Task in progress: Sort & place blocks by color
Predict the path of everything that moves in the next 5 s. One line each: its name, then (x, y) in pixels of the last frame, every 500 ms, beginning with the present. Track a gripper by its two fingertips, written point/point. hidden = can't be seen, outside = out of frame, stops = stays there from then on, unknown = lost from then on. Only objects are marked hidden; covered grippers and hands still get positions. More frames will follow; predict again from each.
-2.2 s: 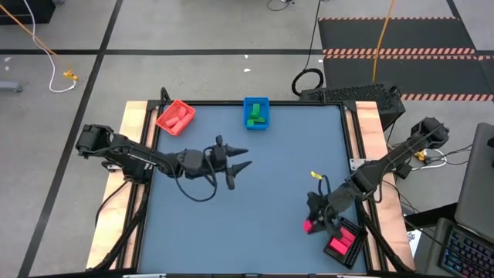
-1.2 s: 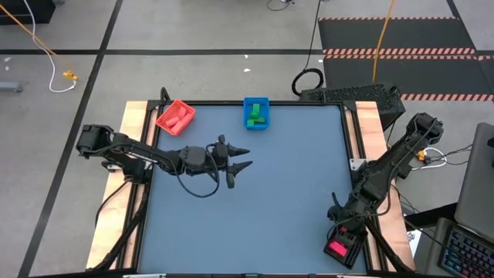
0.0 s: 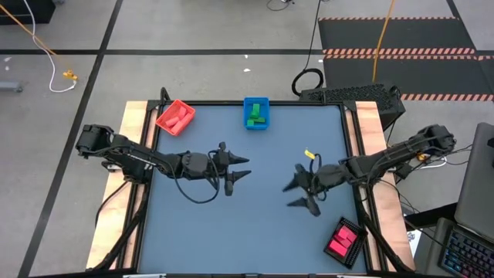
robot's left gripper: (249, 161)/(251, 171) (249, 161)/(251, 171) (240, 161)/(240, 162) (216, 165)/(216, 165) (203, 165)/(203, 165) (200, 166)/(200, 166) (197, 165)/(197, 165) stops
robot's right gripper: (288, 205)/(284, 193) (277, 182)/(276, 173) (281, 171)/(281, 171) (300, 169)/(300, 169) (308, 169)/(308, 169) (315, 168)/(315, 168) (316, 170)/(316, 170) (311, 172)/(311, 172) (310, 172)/(310, 172) (309, 169)/(309, 169) (309, 167)/(309, 167)

